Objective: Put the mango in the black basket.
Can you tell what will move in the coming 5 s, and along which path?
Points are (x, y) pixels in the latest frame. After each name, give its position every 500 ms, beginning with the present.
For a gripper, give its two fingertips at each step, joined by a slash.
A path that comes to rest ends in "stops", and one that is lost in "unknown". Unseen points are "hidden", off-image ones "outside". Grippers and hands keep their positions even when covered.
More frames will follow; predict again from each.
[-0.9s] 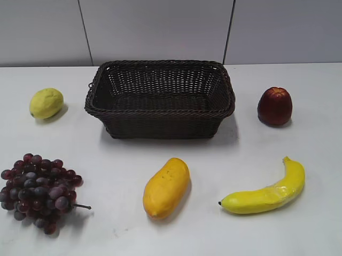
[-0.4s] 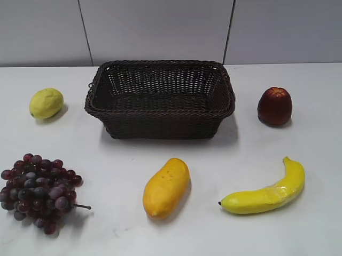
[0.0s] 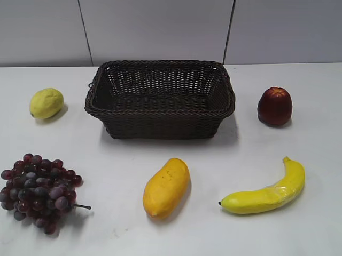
robot's left gripper: outside outside outside outside outside outside outside/(23, 172) (91, 155)/(119, 172) (137, 145)/(164, 165) (152, 169)/(180, 195) (157, 173)/(183, 198)

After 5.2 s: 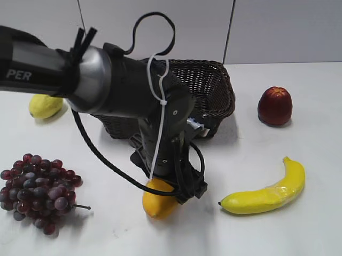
orange mango: (166, 188) (165, 187) (167, 163) (173, 100) (167, 45) (161, 49) (172, 81) (186, 109) stops
robot's left gripper: (156, 177)/(182, 203) (157, 185)/(180, 207) (152, 180)/(176, 202) (173, 91)/(200, 111) (149, 39)/(175, 53) (154, 50)/(177, 62) (155, 63)/(180, 76) (142, 67)/(166, 80) (82, 42)/(109, 51) outside/(11, 7) outside

